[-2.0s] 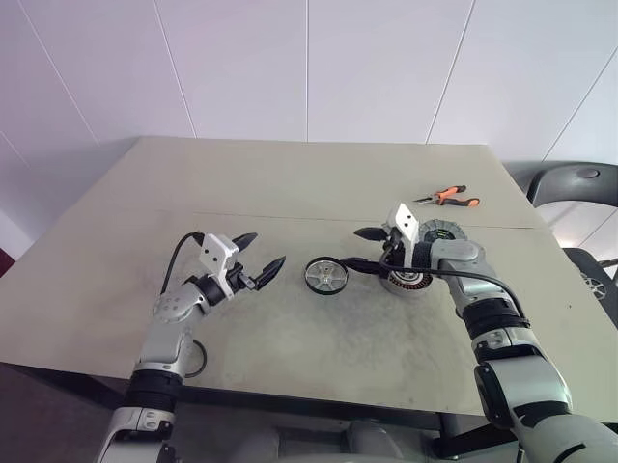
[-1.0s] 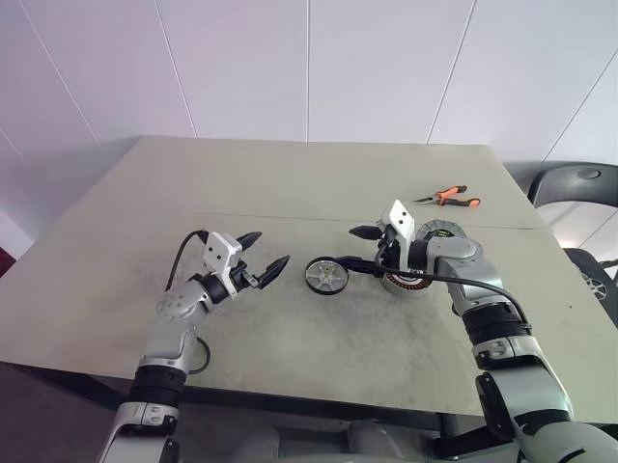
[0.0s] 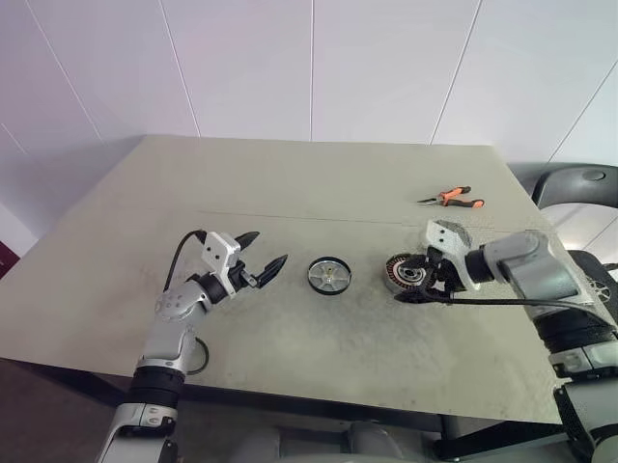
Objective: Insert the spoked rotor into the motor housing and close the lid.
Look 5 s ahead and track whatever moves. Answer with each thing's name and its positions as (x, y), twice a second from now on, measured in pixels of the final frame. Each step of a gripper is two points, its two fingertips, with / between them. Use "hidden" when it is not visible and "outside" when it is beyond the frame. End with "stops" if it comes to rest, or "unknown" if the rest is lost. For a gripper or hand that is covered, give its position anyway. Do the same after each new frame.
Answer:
motor housing with copper coils: (406, 274) (405, 274) (403, 276) (388, 277) (362, 287) (364, 280) (383, 283) (405, 308) (389, 318) (373, 323) (368, 324)
round grey lid with circuit board: (445, 240) (441, 240) (436, 241) (413, 239) (373, 243) (380, 236) (394, 239) (404, 259) (384, 266) (378, 270) (375, 271)
left gripper: (260, 231)/(288, 255) (261, 231)/(289, 255) (262, 231)/(290, 255) (261, 231)/(289, 254) (259, 231)/(288, 254) (259, 231)/(287, 254) (259, 231)/(287, 253) (260, 229)/(288, 253) (259, 229)/(288, 252) (258, 229)/(287, 251) (236, 230)/(267, 248)
right gripper: (401, 264)/(394, 297) (403, 271)/(398, 299) (400, 273)/(397, 294) (384, 274)/(383, 296) (362, 284)/(368, 309) (364, 278)/(367, 302) (381, 284)/(386, 307) (405, 308)/(418, 332) (392, 318)/(405, 342) (388, 273)/(403, 313) (349, 217)/(350, 234)

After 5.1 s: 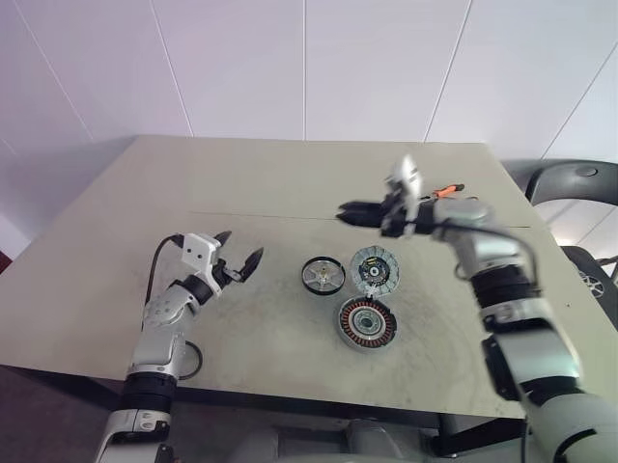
left gripper: (231, 231)/(263, 248) (210, 237)/(239, 248) (199, 248)/(223, 254) (188, 259)/(208, 259) (200, 247)/(211, 248) (212, 231)/(222, 233) (235, 220)/(244, 222) (303, 234)/(310, 240) (354, 255)/(360, 261) (381, 286)/(384, 294) (381, 310)/(381, 319)
right gripper: (339, 206)/(336, 216) (331, 210)/(327, 218) (331, 205)/(328, 214) (332, 200)/(329, 209) (332, 203)/(328, 212) (331, 204)/(328, 213) (338, 196)/(334, 205) (367, 160)/(363, 169) (373, 159)/(368, 168) stops

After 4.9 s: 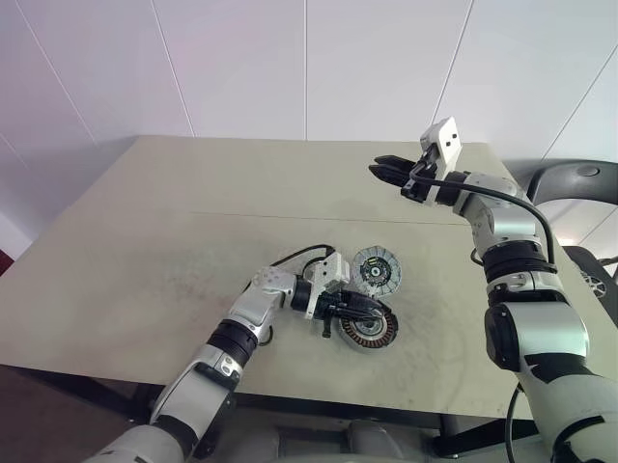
left gripper: (382, 307)/(382, 315) (377, 324)/(375, 331) (375, 317)/(373, 326) (377, 315)/(374, 324) (375, 315)/(373, 324) (377, 317)/(374, 325) (379, 319)/(377, 326) (381, 312)/(380, 323) (380, 292)/(383, 313) (380, 277)/(384, 300) (377, 304)/(376, 313)
right gripper: (375, 159)/(369, 168) (375, 158)/(369, 167) (376, 157)/(370, 166) (376, 163)/(370, 172) (375, 167)/(370, 175) (390, 209)/(387, 217) (409, 252)/(408, 260) (417, 268)/(416, 277) (417, 267)/(417, 275) stops

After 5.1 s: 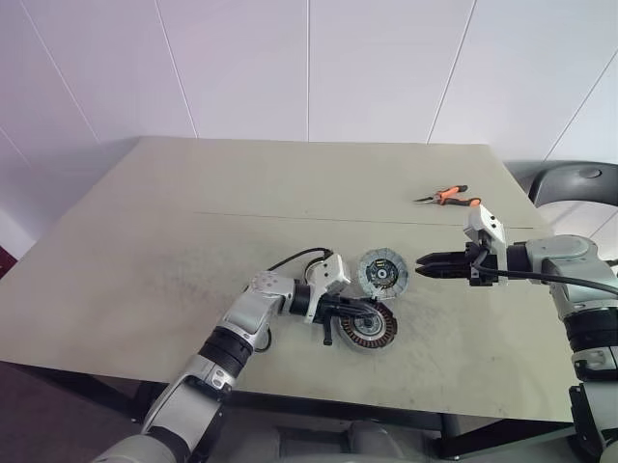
left gripper: (377, 310)/(375, 315) (380, 318)/(379, 324) (380, 315)/(377, 321) (364, 263)/(363, 268) (291, 251)/(292, 255) (288, 259)/(289, 263) (271, 254)/(273, 258) (272, 253)/(274, 257) (272, 252)/(274, 256) stops
right gripper: (416, 261)/(415, 270) (415, 259)/(414, 268) (413, 258)/(412, 267) (407, 257)/(406, 266) (349, 262)/(350, 273) (325, 270)/(327, 280) (308, 257)/(309, 278) (304, 256)/(309, 291) (301, 259)/(307, 295) (297, 254)/(301, 284) (293, 249)/(294, 272)

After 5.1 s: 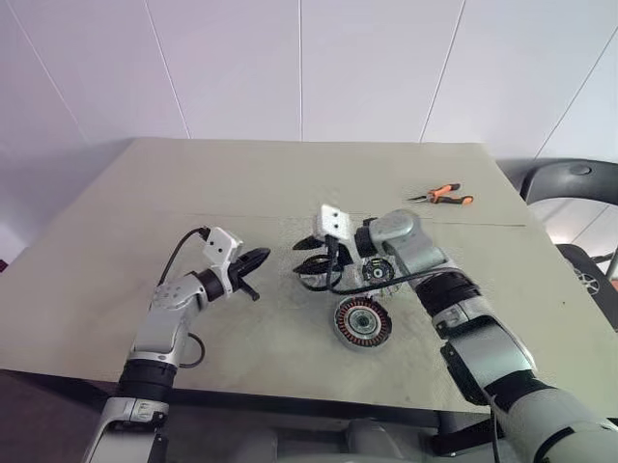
spoked metal rotor: (320, 273) (320, 273) (313, 267) (299, 248) (331, 243) (368, 287) (397, 298) (397, 261) (385, 254) (396, 245) (395, 229)
motor housing with copper coils: (362, 323) (361, 322) (363, 322) (366, 322) (366, 322) (366, 322) (368, 323) (372, 324) (374, 325) stops
left gripper: (268, 249)/(270, 253) (269, 249)/(270, 253) (269, 249)/(270, 253) (268, 247)/(269, 251) (268, 248)/(270, 252) (273, 250)/(275, 254) (278, 252)/(279, 256) (284, 249)/(286, 253) (303, 238)/(304, 242) (322, 227)/(323, 231) (333, 218)/(334, 222)
right gripper: (293, 248)/(293, 270) (317, 256)/(317, 276) (310, 259)/(310, 267) (298, 239)/(297, 246) (336, 232)/(334, 241) (369, 274)/(368, 283) (393, 285)/(394, 293) (390, 253)/(394, 261) (380, 251)/(382, 259) (390, 243)/(391, 251) (387, 230)/(388, 238)

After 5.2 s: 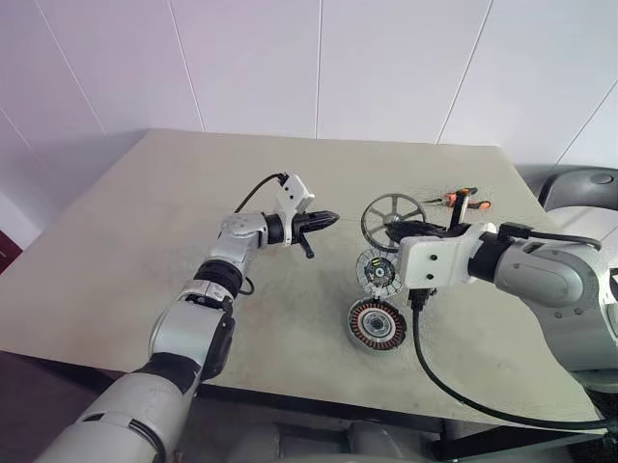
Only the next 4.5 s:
spoked metal rotor: (394, 223) (419, 217) (460, 257) (453, 270) (446, 284) (441, 292) (441, 292) (441, 292) (436, 297) (433, 300)
left gripper: (338, 214)/(339, 218) (339, 208)/(340, 213) (344, 207)/(344, 211) (327, 223)/(328, 227) (311, 239)/(313, 242) (301, 252)/(302, 256) stops
right gripper: (385, 225)/(386, 232) (409, 219)/(411, 227) (452, 238)/(453, 262) (448, 238)/(447, 260) (444, 238)/(440, 257) (446, 255)/(440, 275) (449, 257)/(444, 277) (447, 275)/(445, 294) (438, 282)/(450, 303) (434, 281)/(452, 301)

